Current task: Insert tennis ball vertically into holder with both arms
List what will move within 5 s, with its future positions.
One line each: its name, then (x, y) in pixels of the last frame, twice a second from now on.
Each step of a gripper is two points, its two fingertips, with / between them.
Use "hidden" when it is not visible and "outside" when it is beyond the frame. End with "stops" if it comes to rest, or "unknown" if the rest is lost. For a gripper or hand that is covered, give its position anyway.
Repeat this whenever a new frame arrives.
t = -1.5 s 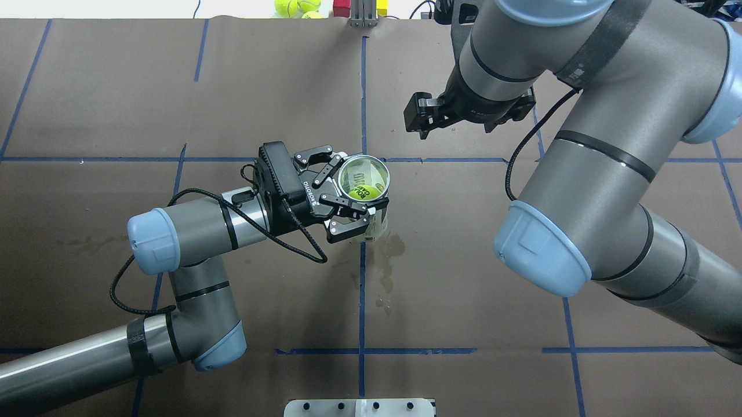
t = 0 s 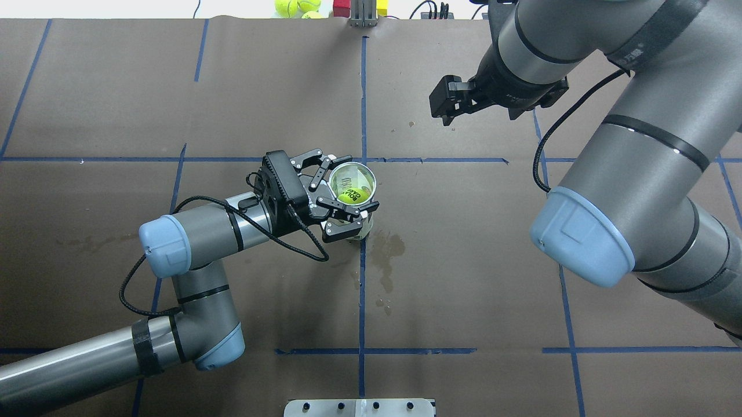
robot's left gripper: (352, 161)/(376, 203) (358, 155)/(383, 199) (360, 137)/(388, 185) (350, 120)/(382, 166) (284, 87)/(316, 130) (165, 39)/(195, 85) outside/(24, 60) outside outside outside outside
robot's right gripper: (446, 120)/(507, 114) (446, 120)/(507, 114) (481, 110)/(540, 99) (600, 87)/(654, 66) (724, 93)/outside outside outside outside outside outside outside

